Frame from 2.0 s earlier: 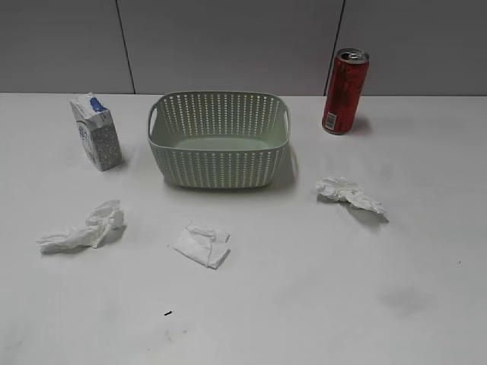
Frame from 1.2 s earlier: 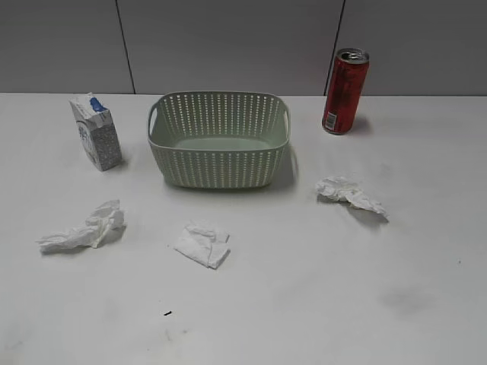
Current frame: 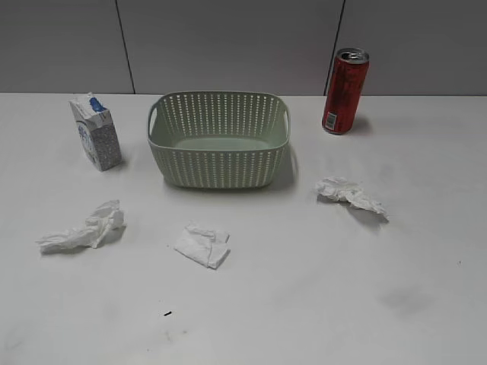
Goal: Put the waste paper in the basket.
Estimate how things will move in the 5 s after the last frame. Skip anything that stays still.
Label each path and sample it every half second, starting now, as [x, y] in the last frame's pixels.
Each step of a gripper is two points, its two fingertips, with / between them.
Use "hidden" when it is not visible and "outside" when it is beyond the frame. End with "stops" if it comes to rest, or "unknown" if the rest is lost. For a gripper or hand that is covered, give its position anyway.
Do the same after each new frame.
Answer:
crumpled white tissue: [351, 196] [351, 196] [351, 197] [350, 200] [350, 202] [351, 211] [366, 148] [292, 43] [237, 85] [216, 138] [215, 140]
robot's right gripper: outside outside [450, 212]/outside [346, 195]/[383, 184] [325, 197]/[358, 186] [340, 206]/[348, 203] [356, 159]/[358, 158] [282, 31]/[285, 30] [226, 78]/[232, 75] [211, 108]/[244, 91] [221, 121]/[257, 111]

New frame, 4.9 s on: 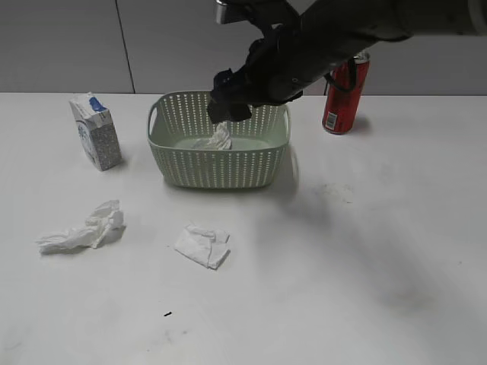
long twisted white tissue: [84, 230] [84, 230] [84, 230] [84, 230] [84, 230] [84, 230] [81, 228] [66, 203] [104, 81] [169, 58] [213, 106]
robot's left gripper: outside outside outside outside [50, 200]/[80, 225] [78, 217]/[103, 242] [94, 219]/[115, 241] [93, 234]/[94, 235] [128, 68]/[128, 68] [222, 18]/[223, 19] [232, 106]/[245, 115]
robot's right gripper: [213, 112]/[250, 101] [340, 150]/[376, 141] [424, 141]/[467, 138] outside outside outside outside stops

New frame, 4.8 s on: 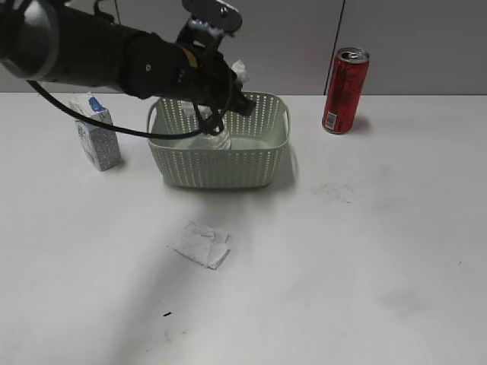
long twisted white tissue: [214, 93] [211, 127] [210, 141] stops
robot's left gripper: [242, 86]/[243, 86] [220, 106]/[252, 129] [162, 61]/[195, 83] [8, 80]/[49, 95] outside outside outside outside stops
robot's right gripper: outside outside outside outside outside outside outside [377, 144]/[421, 142] [215, 212]/[254, 194] [182, 236]/[216, 214] [188, 252]/[218, 233]

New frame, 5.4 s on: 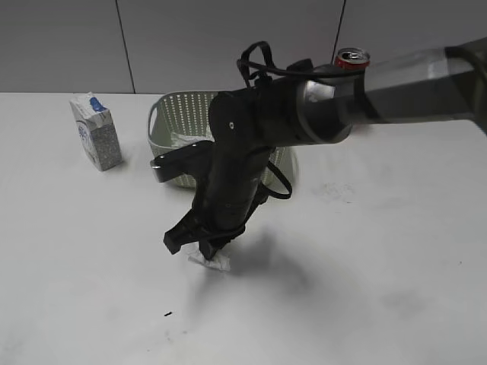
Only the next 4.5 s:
folded white tissue: [207, 250] [186, 93] [200, 55] [194, 138] stops
robot's right gripper: [205, 254]/[206, 253] [184, 112]/[184, 112] [202, 58]/[202, 58] [191, 114]/[227, 99] [246, 86]/[286, 67] [381, 75]/[422, 69] [466, 137]/outside outside outside [306, 106]/outside

